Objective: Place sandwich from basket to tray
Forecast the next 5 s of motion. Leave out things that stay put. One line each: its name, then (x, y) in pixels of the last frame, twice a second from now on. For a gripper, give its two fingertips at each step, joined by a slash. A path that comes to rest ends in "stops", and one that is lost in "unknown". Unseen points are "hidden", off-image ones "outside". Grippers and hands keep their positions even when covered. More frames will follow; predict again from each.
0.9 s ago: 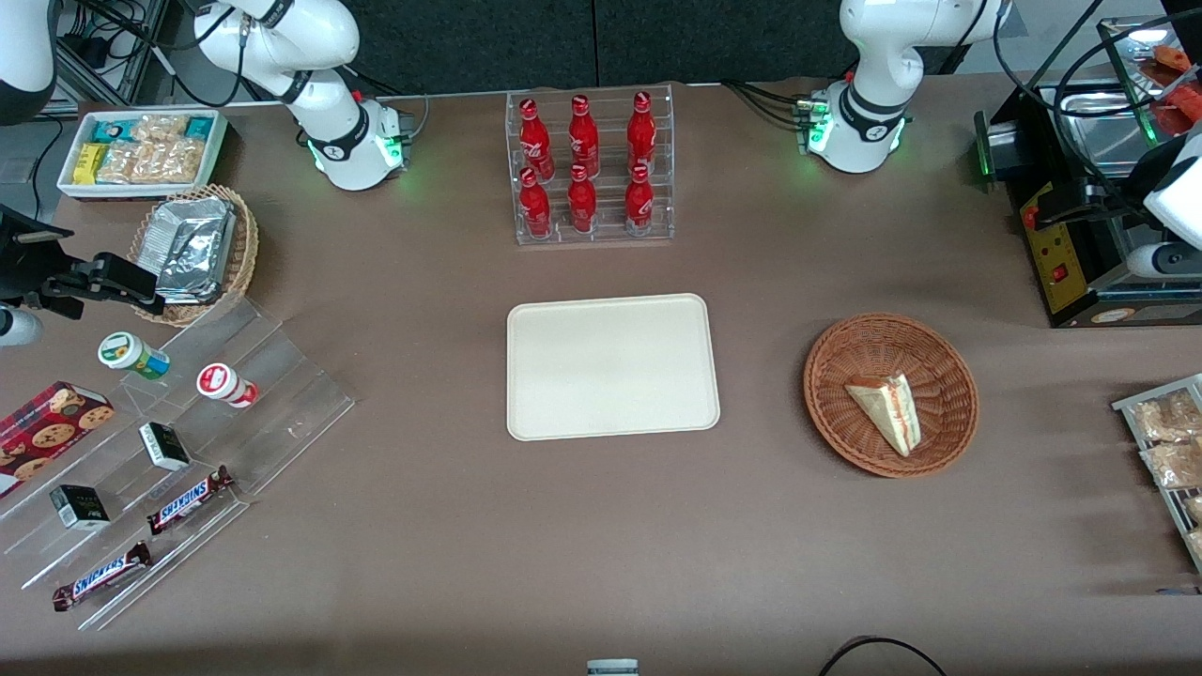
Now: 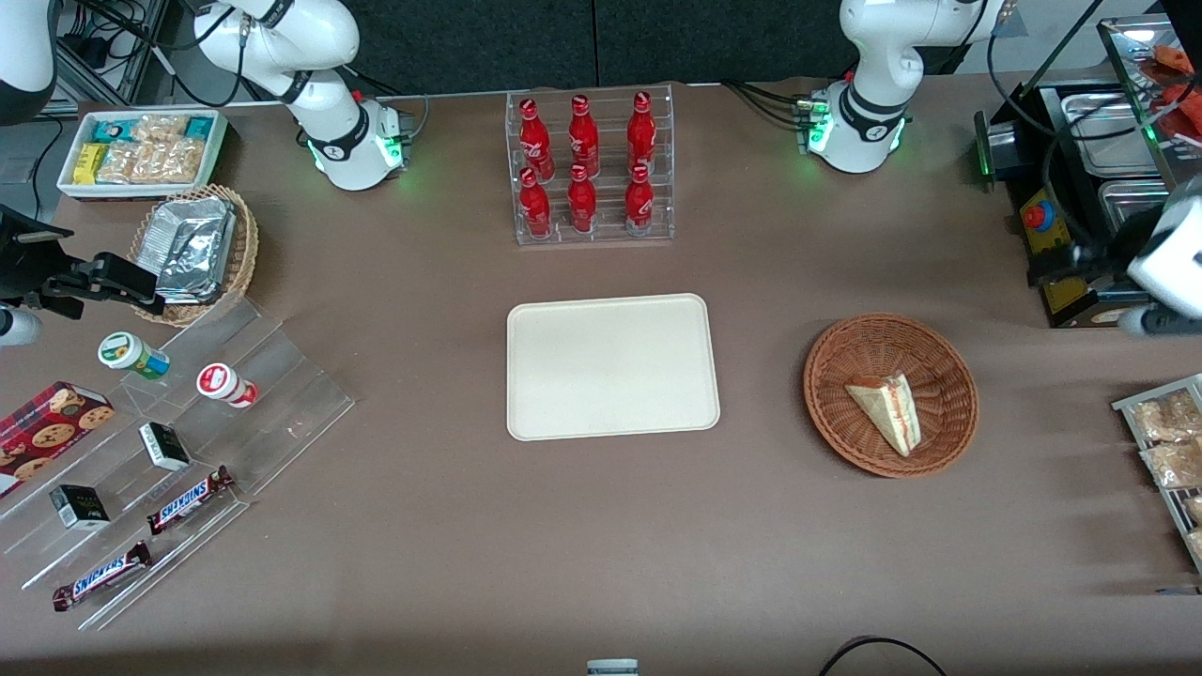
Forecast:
triangular sandwich: (888, 409) (888, 409) (888, 409) (888, 409) (888, 409) (888, 409) (888, 409) (888, 409) (888, 409) (878, 402) (863, 395)
gripper: (1033, 278)/(1111, 274) (988, 350)/(1052, 336) (959, 374)/(1008, 347) (933, 386)/(976, 357) (905, 400)/(945, 370) (896, 402)/(935, 373) (889, 406)/(928, 377) (881, 408)/(919, 380) (871, 408)/(903, 385) (878, 402)/(890, 393) (864, 378)/(872, 375)

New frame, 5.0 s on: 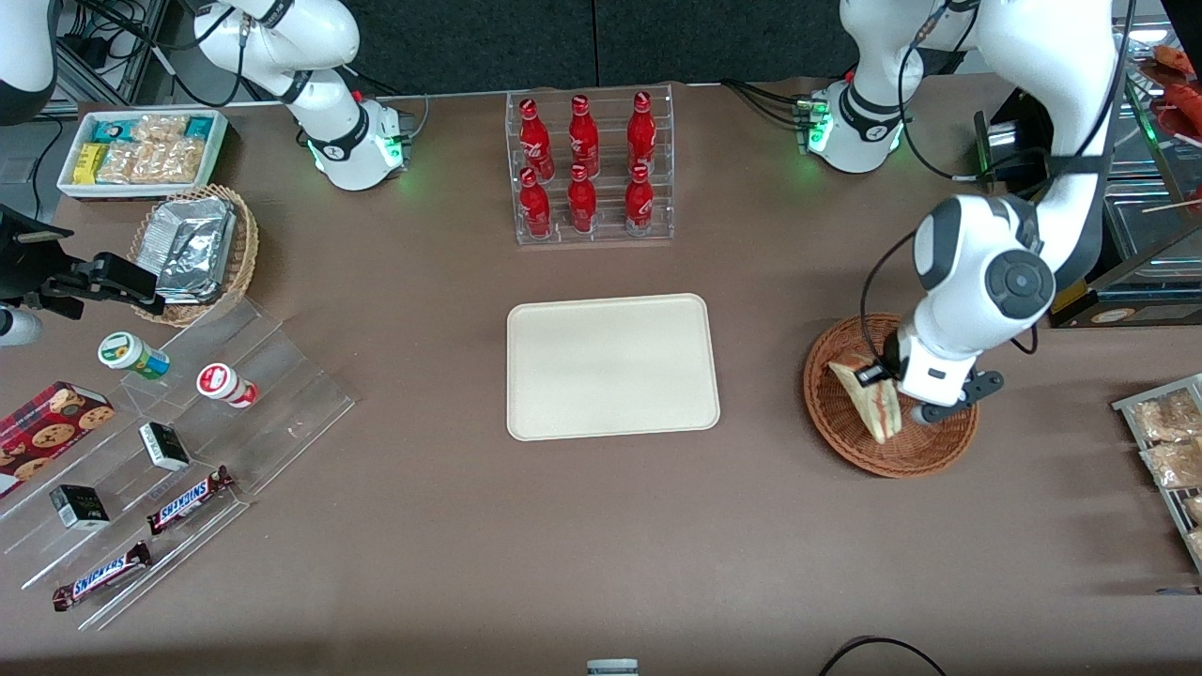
triangular sandwich: (870, 396) (781, 382) (693, 368) (666, 364) (641, 359) (615, 355) stops
gripper: (867, 381)/(874, 377) (771, 346)/(779, 343) (686, 342)/(694, 340) (646, 344)/(654, 342) (612, 336)/(620, 335) (611, 335)/(618, 334) (604, 336)/(622, 334) (602, 326)/(654, 311) (724, 320)/(783, 297) (928, 293)/(997, 273) (1005, 237)/(1080, 233)

